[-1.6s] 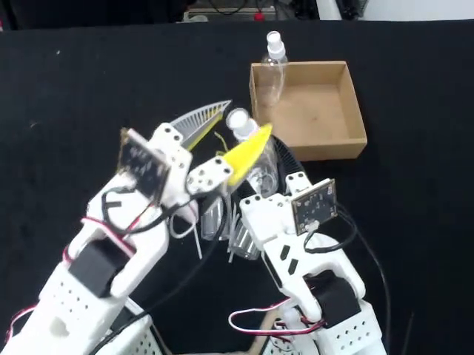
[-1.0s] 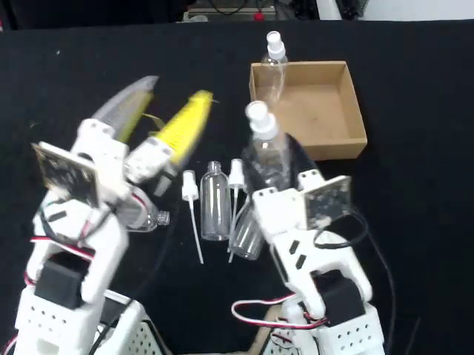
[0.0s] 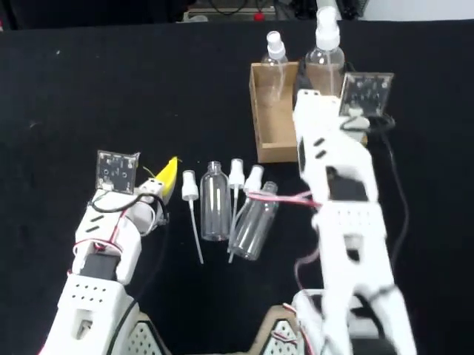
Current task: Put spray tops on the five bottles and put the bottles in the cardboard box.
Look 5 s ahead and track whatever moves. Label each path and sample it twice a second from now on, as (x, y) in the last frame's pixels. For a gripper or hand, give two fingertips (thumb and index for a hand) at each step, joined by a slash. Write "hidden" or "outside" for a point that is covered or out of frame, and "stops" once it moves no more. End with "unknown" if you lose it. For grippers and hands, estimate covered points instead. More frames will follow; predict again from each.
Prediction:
clear bottle with spray top: (325, 65) (336, 63) (346, 62) (347, 64) (347, 63) (345, 63) (343, 64) (343, 74) (340, 83) (339, 85) (340, 70)
left gripper: (139, 153)/(176, 157) (150, 156)/(186, 162) (161, 158)/(196, 167) stops
right gripper: (302, 58)/(347, 61) (314, 58)/(355, 64) (326, 58)/(363, 67) (328, 55)/(364, 64) (329, 51)/(363, 61) (328, 52)/(361, 61) (326, 54)/(359, 63) (330, 57)/(360, 65) (328, 60)/(358, 68) (327, 58)/(358, 66) (329, 41)/(360, 48)
human hand: outside outside (387, 354)/(384, 345) (395, 354)/(406, 313) (381, 335)/(394, 289) (375, 329)/(387, 286) (372, 327)/(383, 286) (370, 331)/(380, 290) (363, 337)/(373, 295) (376, 325)/(387, 282) (373, 311)/(381, 271)

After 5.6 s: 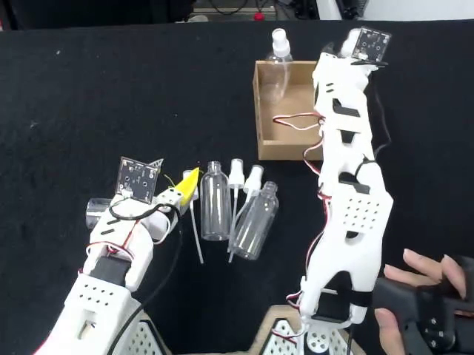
right gripper: (330, 44)/(361, 51) (329, 48)/(360, 55) (333, 38)/(367, 47) (333, 42)/(370, 50) (333, 46)/(372, 54) (333, 50)/(375, 58) (338, 66)/(379, 77) (342, 83)/(384, 95) (316, 117)/(357, 129) (283, 155)/(322, 166) (250, 194)/(287, 203)
human hand: (376, 310)/(384, 269) (381, 315)/(387, 274) (389, 330)/(394, 285) (398, 338)/(401, 304) (408, 346)/(407, 324) (417, 354)/(414, 343) outside outside outside outside outside

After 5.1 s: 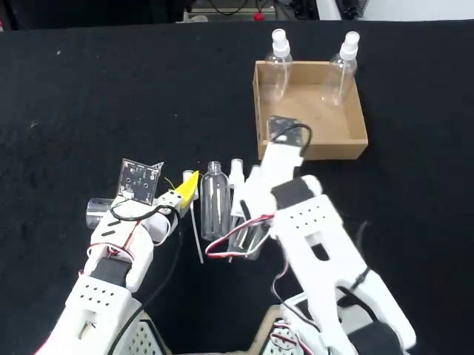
clear plastic bottle: (255, 223) (258, 226) (266, 234) (310, 218) (356, 213) (404, 244) (406, 247) (400, 254) (394, 259) (393, 261) (393, 265)
right gripper: (243, 201)/(280, 210) (245, 212)/(280, 220) (252, 221)/(281, 230) (297, 213)/(325, 211) (345, 215)/(370, 203) (393, 252)/(413, 231) (395, 253)/(415, 233) (388, 259)/(409, 240) (382, 264)/(404, 245) (381, 265)/(403, 247) (380, 268)/(403, 249)

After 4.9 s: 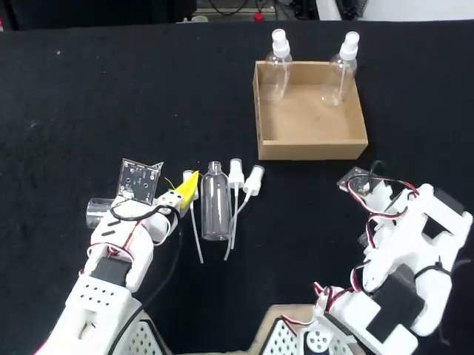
clear plastic bottle: (393, 265) (394, 264) (395, 264) (399, 259) (407, 246) (390, 218) (322, 181) (309, 183) stops
white spray top: (193, 203) (193, 203) (193, 203) (193, 203) (193, 203) (193, 203) (193, 203) (193, 203) (193, 203) (191, 204) (180, 201)
left gripper: (164, 163)/(199, 171) (164, 163)/(199, 171) (164, 163)/(199, 171) (164, 163)/(199, 171) (164, 163)/(199, 171) (163, 163)/(198, 171) (160, 164)/(195, 172) (154, 166)/(189, 170) (166, 172)/(196, 174) (175, 177)/(201, 178) (174, 177)/(188, 178)
right gripper: (380, 268)/(403, 249) (381, 267)/(404, 249) (382, 266)/(405, 248) (387, 262)/(410, 244) (394, 247)/(418, 231) (373, 214)/(404, 205) (301, 168)/(339, 162) (284, 165)/(326, 160) stops

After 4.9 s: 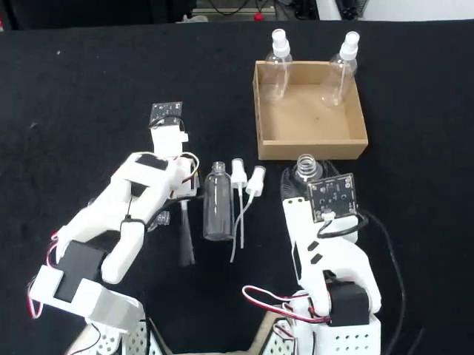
clear plastic bottle: (310, 185) (310, 185) (281, 172) (250, 158) (243, 164) stops
white spray top: (184, 206) (167, 181) (158, 128) (153, 77) (202, 78) (242, 83) (259, 88) (242, 108) (232, 125) hidden (239, 154)
left gripper: (178, 183)/(192, 183) (160, 153)/(175, 155) (148, 87)/(168, 89) (132, 43)/(160, 42) (182, 41)/(217, 47) (238, 41)/(270, 54) (257, 48)/(287, 61) (238, 75)/(266, 88) (228, 90)/(256, 100) (225, 98)/(255, 106) (189, 80)/(218, 84)
right gripper: (287, 168)/(327, 160) (287, 168)/(327, 160) (256, 159)/(295, 144) (224, 152)/(263, 128) (217, 163)/(254, 135) stops

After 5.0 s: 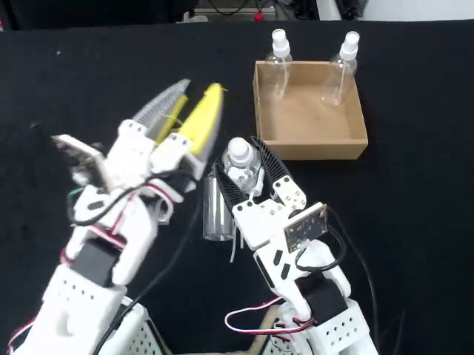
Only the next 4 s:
clear plastic bottle: (241, 165) (276, 173) (285, 155) (299, 128) (303, 104) (302, 97) (304, 97) (306, 89) (304, 88)
white spray top: (239, 154) (277, 149) (283, 129) (298, 98) (304, 74) (304, 68) (308, 69) (312, 62) (311, 60)
left gripper: (189, 80)/(218, 84) (139, 124)/(165, 126) (143, 143)/(168, 145) (145, 152)/(169, 153) stops
right gripper: (216, 162)/(252, 136) (254, 153)/(293, 138) (260, 134)/(299, 120) (275, 106)/(314, 97) (282, 82)/(320, 76) (283, 76)/(319, 72) (287, 77)/(322, 76) (290, 68)/(325, 70) (290, 65)/(324, 68)
human hand: outside outside outside outside outside outside (350, 351)/(354, 340) (345, 351)/(354, 340) (339, 338)/(351, 329)

